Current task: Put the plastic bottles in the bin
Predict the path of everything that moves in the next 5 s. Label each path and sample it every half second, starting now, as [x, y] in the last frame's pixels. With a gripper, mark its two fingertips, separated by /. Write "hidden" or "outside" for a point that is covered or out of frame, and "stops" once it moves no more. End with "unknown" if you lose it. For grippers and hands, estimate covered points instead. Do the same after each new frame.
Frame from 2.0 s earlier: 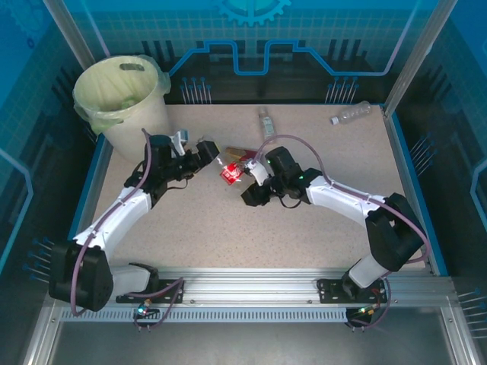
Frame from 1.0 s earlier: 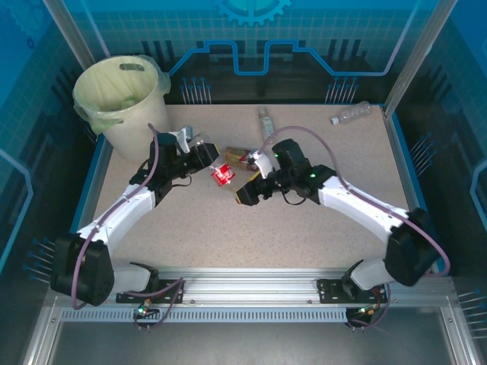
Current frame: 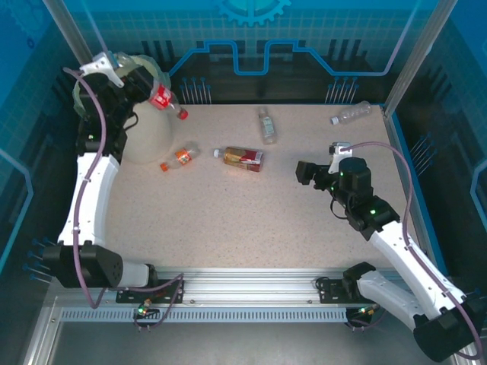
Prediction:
red-label cola bottle: [151, 87] [118, 62] [123, 81] [127, 87] hidden hidden [129, 87] stops
orange-capped bottle: [180, 157] [180, 157] [180, 157] [180, 157] [180, 157] [180, 157] [180, 157] [180, 157] [180, 157] [184, 162] [190, 125]
robot's left gripper: [133, 76]/[144, 70] [96, 50]/[109, 43] [101, 66]/[115, 59] [101, 72]/[124, 57] [127, 80]/[151, 66] [174, 118]/[201, 109] [178, 135]/[204, 139] [175, 144]/[195, 156] [180, 153]/[194, 163] [184, 159]/[194, 165] [189, 122]/[200, 124]
robot's right gripper: [302, 162]/[329, 163] [297, 165]/[323, 165] [295, 167]/[320, 166] [295, 168]/[321, 169] [298, 168]/[325, 170] [302, 164]/[329, 169] [300, 163]/[327, 168] [302, 164]/[328, 168] [303, 165]/[329, 170] [294, 166]/[320, 166] [280, 166]/[305, 161]

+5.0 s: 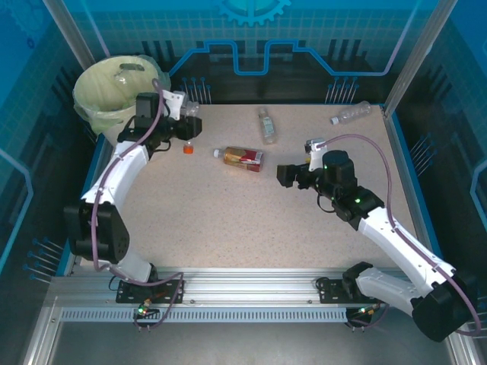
orange-capped bottle: [190, 125] [161, 83] [131, 52] [138, 71] [147, 84] [148, 85] [148, 85] [148, 85] [148, 85] [148, 85] hidden
red and gold tea bottle: [240, 158] [240, 158] [240, 158] [240, 158] [240, 158] [240, 158] [240, 158] [241, 159] [242, 160] [243, 161] [221, 145]
robot's left gripper: [189, 121]/[200, 123] [156, 80]/[168, 77] [122, 50]/[136, 46] [126, 68]/[144, 63] [123, 65]/[146, 56] [175, 95]/[201, 85] [212, 143]/[231, 125] [228, 167]/[241, 145] [238, 169]/[249, 150] [238, 166]/[250, 155] [222, 172]/[235, 164]
robot's right gripper: [280, 166]/[305, 161] [274, 164]/[298, 156] [275, 163]/[300, 155] [279, 163]/[305, 155] [280, 162]/[306, 155] [278, 163]/[304, 157] [286, 164]/[312, 160] [291, 165]/[319, 161] [293, 168]/[320, 164] [293, 169]/[320, 164] [279, 176]/[304, 168]

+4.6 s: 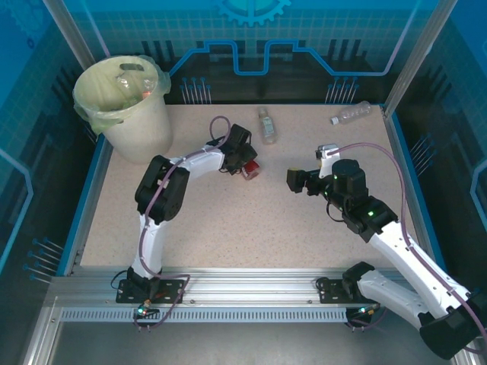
red and gold tea bottle: [243, 161] [215, 141] [188, 120] [159, 99] [127, 76] [95, 52] [105, 86] stops
robot's left gripper: [237, 166]/[249, 156] [218, 174]/[232, 166] [196, 147]/[209, 141] [150, 96]/[166, 92] [95, 60]/[114, 55] [89, 55]/[106, 55] [80, 67]/[107, 66] [87, 62]/[117, 58] [126, 84]/[152, 73] [147, 133]/[167, 117] [152, 152]/[170, 136]
robot's right gripper: [291, 170]/[319, 165] [276, 177]/[300, 168] [259, 172]/[282, 160] [252, 165]/[275, 152] [250, 166]/[273, 152] [251, 165]/[274, 152] [251, 165]/[275, 152] [255, 160]/[281, 149] [280, 149]/[305, 146] [269, 137]/[292, 133] [261, 139]/[284, 134]

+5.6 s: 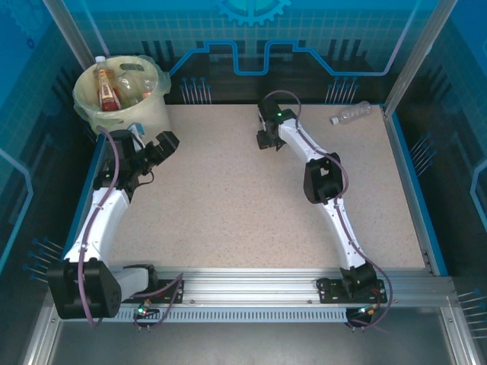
pale-label green-capped bottle: [266, 126] [262, 132] [250, 140] [239, 144] [236, 143] [214, 133] [155, 95] [117, 82] [109, 82] [109, 86] [109, 90]
robot's left gripper: [157, 154]/[175, 139] [184, 154]/[199, 141] [224, 158]/[240, 149] [236, 154]/[248, 148] [238, 152]/[247, 147] [218, 144]/[228, 138] [147, 95]/[159, 88] [106, 78]/[117, 67] [99, 94]/[111, 75] [89, 87]/[104, 63] [150, 102]/[168, 85]
robot's right gripper: [264, 145]/[276, 142] [263, 152]/[276, 148] [253, 172]/[265, 166] [239, 175]/[250, 168] [236, 177]/[251, 168] [251, 164]/[274, 150] [259, 162]/[285, 147] [260, 161]/[286, 147] [263, 161]/[289, 147] [273, 153]/[300, 144] [309, 135]/[335, 140]

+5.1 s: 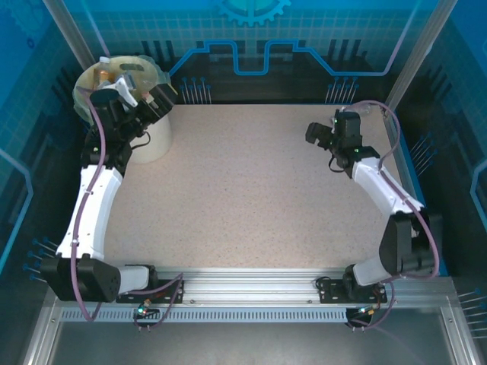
clear white-capped bottle: [352, 113] [352, 113] [352, 114] [354, 115] [357, 116] [343, 109] [315, 118] [293, 128] [273, 138] [235, 126] [184, 98]
robot's left gripper: [154, 105]/[172, 90] [159, 130]/[176, 115] [161, 145]/[178, 129] [165, 150]/[181, 134] [165, 150]/[182, 135] [194, 148]/[210, 136] [232, 146]/[246, 139] [254, 143]/[267, 137] [261, 138]/[271, 132] [259, 137]/[266, 134] [212, 119]/[221, 116]
robot's right gripper: [313, 130]/[339, 139] [318, 106]/[338, 120] [325, 109]/[344, 119] [347, 117]/[362, 127] [346, 122]/[357, 128] [332, 121]/[344, 126] [310, 132]/[321, 131] [274, 164]/[282, 160] [264, 163]/[272, 159] [259, 164]/[271, 158] [261, 158]/[282, 149]

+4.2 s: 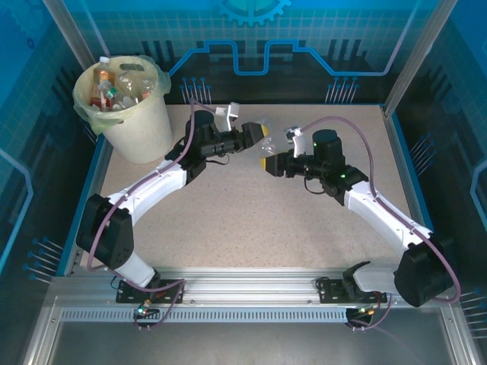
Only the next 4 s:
clear white-capped bottle: [265, 142] [215, 115] [164, 87] [124, 67] [125, 78] [126, 87] stops
robot's left gripper: [260, 137]/[268, 132] [251, 134]/[259, 131] [169, 92]/[180, 89] [102, 61]/[115, 55] [105, 88]/[127, 71] [81, 135]/[109, 116] [123, 210]/[145, 192] [142, 187]/[165, 177] [154, 172]/[179, 170]
robot's right gripper: [262, 161]/[271, 158] [255, 163]/[271, 155] [274, 150]/[299, 143] [299, 146]/[325, 148] [305, 146]/[332, 150] [334, 170]/[361, 176] [326, 180]/[352, 182] [319, 168]/[344, 166] [313, 172]/[337, 168]

